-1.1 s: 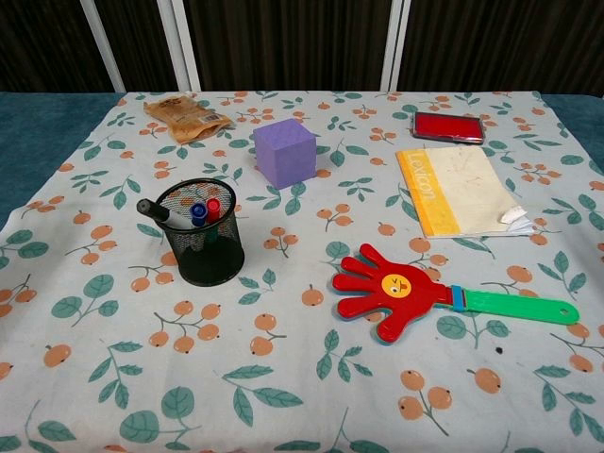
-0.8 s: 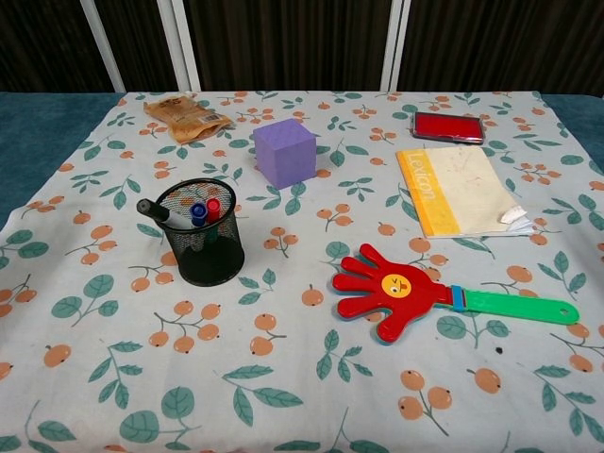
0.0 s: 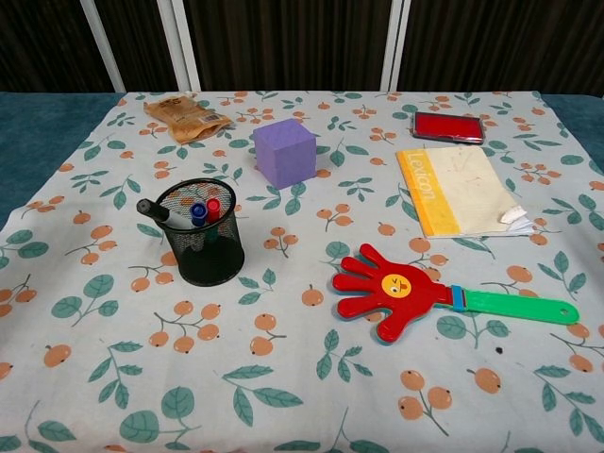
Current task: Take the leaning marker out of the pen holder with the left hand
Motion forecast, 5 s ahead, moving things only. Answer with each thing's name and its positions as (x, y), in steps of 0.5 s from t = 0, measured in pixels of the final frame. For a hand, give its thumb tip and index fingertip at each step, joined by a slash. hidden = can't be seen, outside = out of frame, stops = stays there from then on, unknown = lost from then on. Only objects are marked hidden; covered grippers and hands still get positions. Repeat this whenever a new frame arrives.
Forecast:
white marker with black cap: (179, 224) (179, 224) (179, 224) (179, 224) (181, 225) (182, 226) (176, 221) (153, 181) (66, 104) (64, 124) (123, 139)
five-fingered robot hand: outside (7, 169)/(29, 119) (106, 234)/(141, 190) (141, 219)/(161, 195) (148, 218)/(166, 197) (155, 226)/(170, 208) (155, 220)/(163, 208) (131, 181)/(142, 168) (42, 106)/(51, 93) (44, 124)/(53, 112) (108, 136)/(116, 125)

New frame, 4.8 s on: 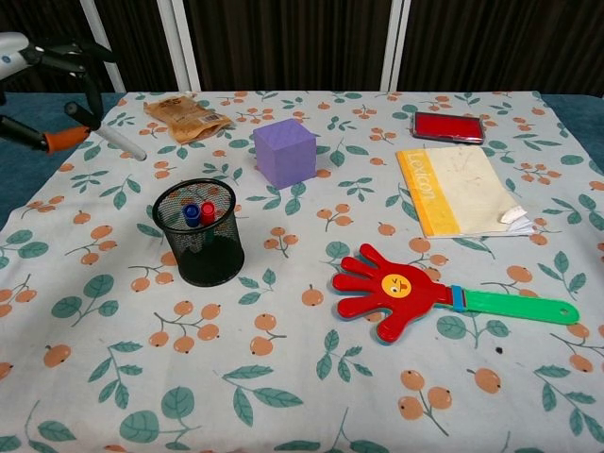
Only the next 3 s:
white marker with black cap: (106, 132) (150, 148) (154, 169) (164, 214) (171, 239) stops
five-fingered robot hand: (90, 130)/(97, 119) (136, 145)/(144, 135) (141, 166)/(149, 156) (124, 189)/(149, 156) outside outside outside

